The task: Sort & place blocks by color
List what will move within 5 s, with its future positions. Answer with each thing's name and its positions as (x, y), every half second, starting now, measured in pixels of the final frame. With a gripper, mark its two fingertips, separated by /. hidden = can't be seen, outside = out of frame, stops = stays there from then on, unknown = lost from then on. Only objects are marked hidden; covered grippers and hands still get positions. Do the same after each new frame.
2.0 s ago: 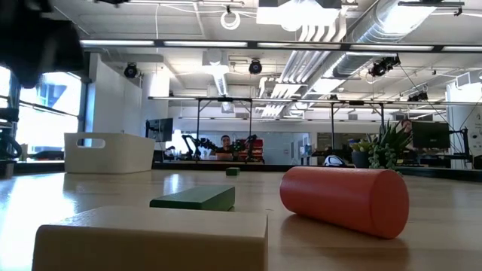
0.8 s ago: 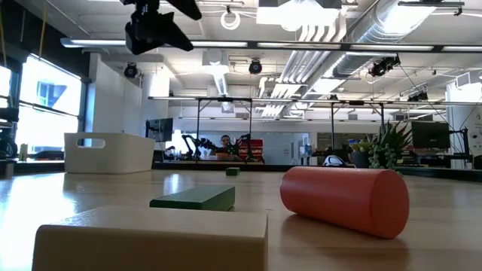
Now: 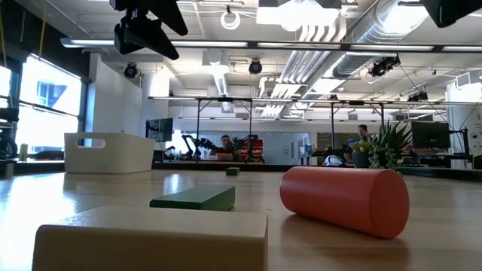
robot's left gripper: (181, 61)/(189, 43) (181, 61)/(189, 43) (181, 61)/(189, 43) (164, 69)/(171, 51) (142, 75)/(141, 58) (136, 55)/(130, 39) (145, 51)/(140, 39) (147, 54)/(144, 42) (147, 53)/(141, 42) (133, 58)/(131, 44) (113, 61)/(121, 45)
robot's right gripper: outside outside outside outside outside/(332, 27) outside outside outside outside outside outside

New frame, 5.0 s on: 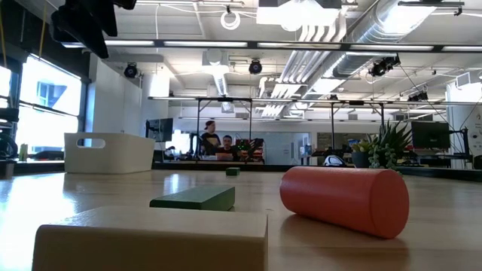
beige wooden block: (151, 245) (151, 245) (151, 245) (185, 238) (219, 230) (277, 157) (352, 102) (393, 99) hidden hidden hidden
robot's left gripper: (113, 61)/(121, 45) (110, 61)/(120, 44) (110, 61)/(120, 44) (110, 61)/(120, 44) (106, 58)/(110, 40) (132, 56)/(135, 44) (156, 50)/(159, 41) (161, 53)/(164, 47) (166, 55)/(169, 50) (167, 57)/(171, 53) (165, 58)/(167, 50)
robot's right gripper: outside outside/(192, 65) (210, 245)/(228, 212) outside/(224, 253) (240, 258)/(253, 245) (335, 172)/(343, 175) (375, 94)/(391, 103) (464, 102)/(480, 100) outside outside outside

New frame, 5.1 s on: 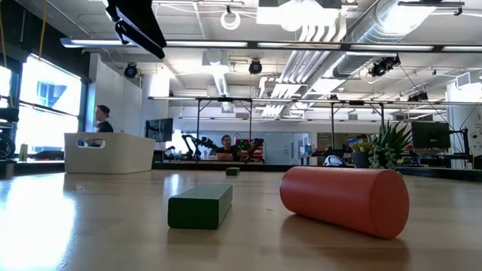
robot's left gripper: (165, 58)/(167, 50) (166, 57)/(166, 50) (166, 58)/(169, 50) (172, 60)/(181, 52) (182, 65)/(193, 57) (201, 85)/(214, 76) (218, 115)/(232, 109) (231, 139)/(245, 134) (227, 145)/(242, 142) stops
robot's right gripper: outside outside outside outside outside outside outside (468, 76)/outside (464, 76)/outside (461, 75)/outside (460, 76)/outside

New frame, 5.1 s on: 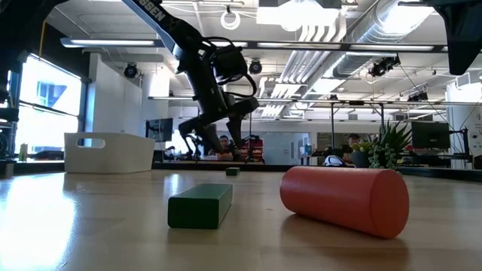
green rectangular block: (233, 172) (233, 172) (233, 172) (233, 171) (233, 171) (233, 171) (233, 172) (232, 159) (232, 147) (198, 126) (142, 100)
robot's left gripper: (223, 149)/(238, 145) (222, 151)/(237, 145) (219, 166)/(235, 161) (220, 170)/(236, 166) (220, 167)/(235, 163) (225, 164)/(241, 161) (223, 170)/(239, 168) (214, 168)/(222, 169) (219, 164)/(224, 164) (197, 99)/(201, 98) (133, 96)/(138, 96)
robot's right gripper: (460, 76)/outside (460, 76)/outside (448, 75)/outside (448, 75)/outside (442, 74)/(480, 73) (442, 74)/(480, 73) (442, 74)/(480, 73) (443, 74)/(480, 73) (445, 73)/outside (437, 75)/(475, 74) (428, 72)/(468, 78)

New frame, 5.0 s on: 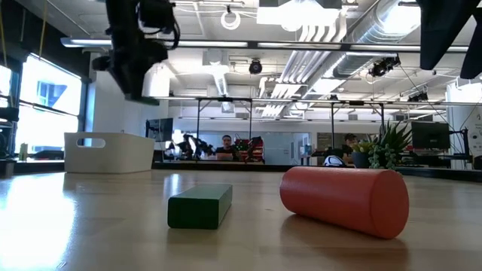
green rectangular block: (142, 100) (127, 124) hidden hidden hidden hidden hidden hidden hidden hidden hidden
red cylinder block: (344, 201) (344, 201) (344, 201) (344, 201) (344, 201) (344, 201) (344, 201) (344, 201) (344, 201) (315, 169) (277, 128)
robot's left gripper: (133, 96)/(138, 96) (115, 128)/(121, 128) (103, 133)/(110, 134) (100, 132)/(113, 134) (120, 121)/(131, 122) (143, 102)/(152, 97) (133, 82)/(142, 75) (126, 69)/(134, 61) stops
robot's right gripper: (428, 72)/(468, 78) (374, 45)/(411, 71) (364, 20)/(395, 67) (341, 32)/(376, 83) outside/(325, 54) outside/(276, 4) outside outside/(258, 4) (276, 75)/(339, 94) (336, 201)/(399, 192) (342, 227)/(368, 220)

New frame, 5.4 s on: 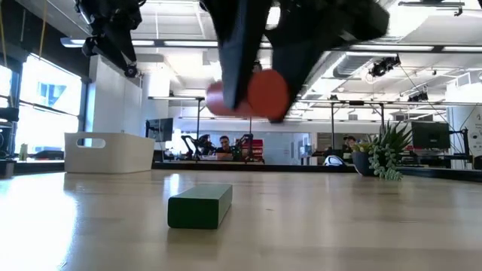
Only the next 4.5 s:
red cylinder block: (248, 96) (216, 64) (185, 32) (153, 1) (148, 0) (136, 3) (115, 11) (94, 20) hidden hidden
robot's left gripper: (127, 68)/(134, 61) (134, 40)/(133, 20) (137, 21)/outside (143, 5)/outside (144, 7)/outside (143, 3)/outside outside (105, 28)/(105, 15) (14, 44)/(8, 29) outside
robot's right gripper: (242, 113)/(268, 119) (176, 32)/(193, 43) outside outside/(148, 7) outside/(143, 6) outside/(139, 1) outside/(142, 6) outside/(159, 26) (159, 8)/(184, 41) (179, 37)/(203, 73)

